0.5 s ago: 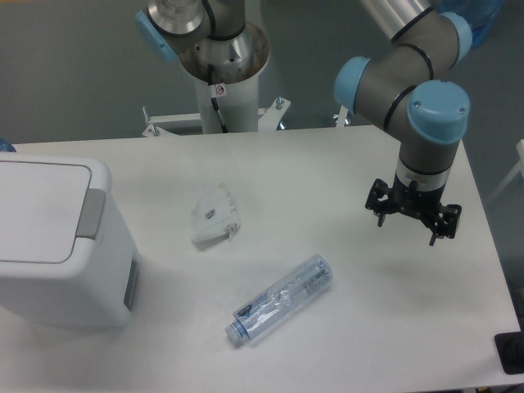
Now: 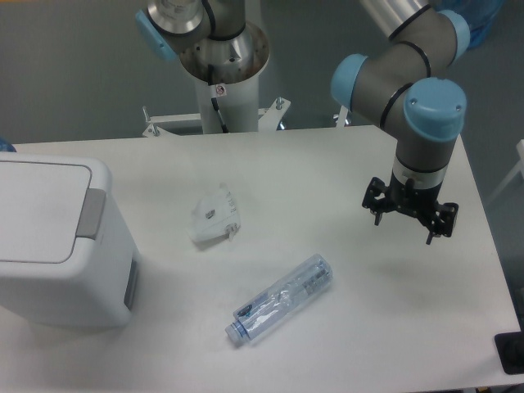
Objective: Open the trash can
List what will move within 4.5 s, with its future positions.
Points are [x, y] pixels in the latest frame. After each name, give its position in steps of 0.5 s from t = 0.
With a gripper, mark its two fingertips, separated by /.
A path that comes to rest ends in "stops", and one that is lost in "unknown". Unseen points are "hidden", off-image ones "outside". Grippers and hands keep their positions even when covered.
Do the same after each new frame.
gripper: [429, 240]/[381, 222] [393, 239]/[343, 227] [308, 230]/[251, 223] [213, 218]/[150, 206] [170, 220]/[108, 205] [153, 232]/[92, 215] [155, 234]/[94, 218] [154, 236]/[93, 219] [217, 232]/[155, 224] [360, 229]/[305, 224]

